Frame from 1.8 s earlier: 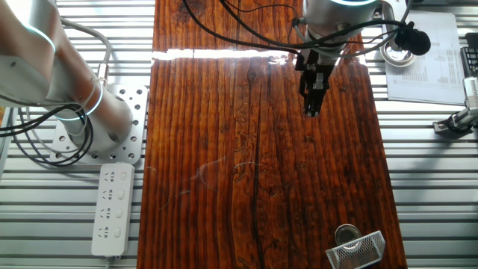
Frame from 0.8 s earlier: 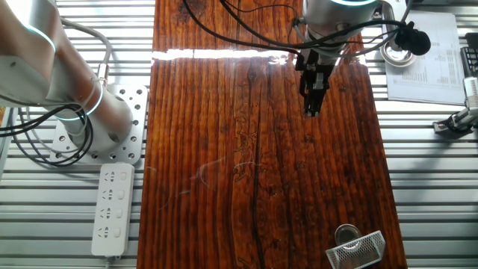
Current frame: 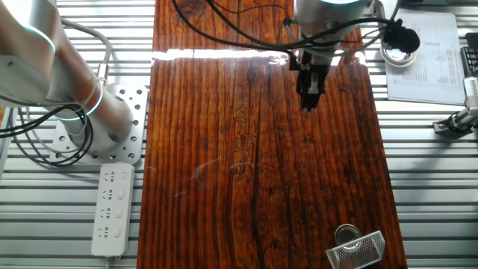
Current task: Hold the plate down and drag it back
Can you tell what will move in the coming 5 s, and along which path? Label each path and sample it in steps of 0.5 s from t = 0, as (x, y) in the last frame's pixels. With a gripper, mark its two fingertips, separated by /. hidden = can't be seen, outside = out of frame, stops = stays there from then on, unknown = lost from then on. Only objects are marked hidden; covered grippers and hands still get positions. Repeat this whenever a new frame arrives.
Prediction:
gripper: (305, 74)/(307, 110) (307, 89)/(308, 101) (306, 95)/(306, 95) stops

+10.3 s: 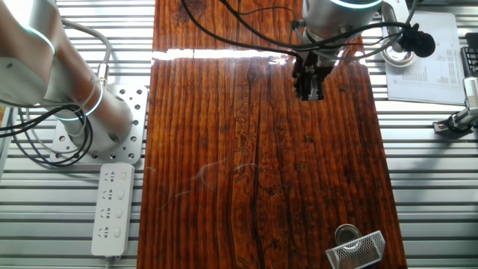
gripper: (299, 95)/(299, 95) (298, 96)/(298, 96) (300, 103)/(300, 103) (302, 114)/(302, 114) (301, 123)/(301, 123) (300, 133)/(300, 133) (298, 143)/(298, 143) (301, 156)/(301, 156) (308, 165)/(308, 165) stops

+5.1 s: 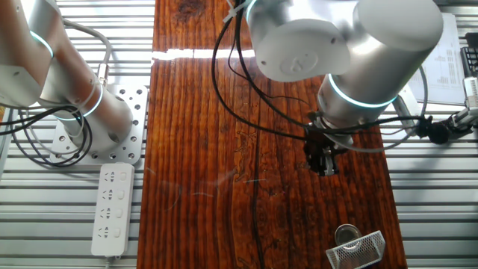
gripper: (310, 167)/(310, 167) (312, 167)/(312, 167) (312, 167)/(312, 167) (312, 168)/(312, 168) (315, 186)/(315, 186) (324, 207)/(324, 207) (329, 209)/(329, 209) (330, 214)/(330, 214) (330, 217)/(332, 224) (337, 226)/(337, 226) (344, 228)/(344, 228)

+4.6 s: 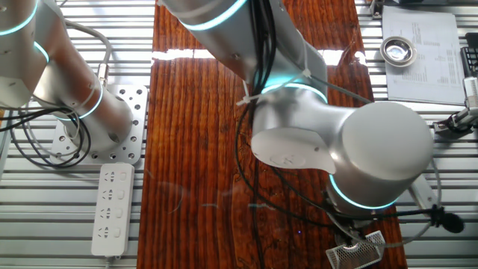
gripper: (339, 227)/(339, 227) (345, 228)/(345, 228) (351, 227)/(351, 228) (349, 223)/(354, 230) (348, 223)/(353, 230) (346, 224)/(351, 231) (346, 224)/(351, 231) (345, 225)/(350, 232) stops

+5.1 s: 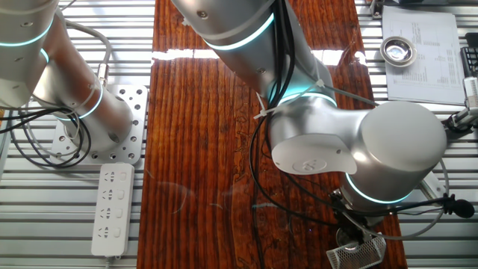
gripper: (343, 226)/(348, 233) (343, 226)/(348, 234) (345, 229)/(346, 231) (345, 230)/(346, 230) (345, 230)/(346, 230) (345, 230)/(346, 230) (346, 229)/(346, 230) (345, 227)/(346, 228) (345, 226)/(346, 227) stops

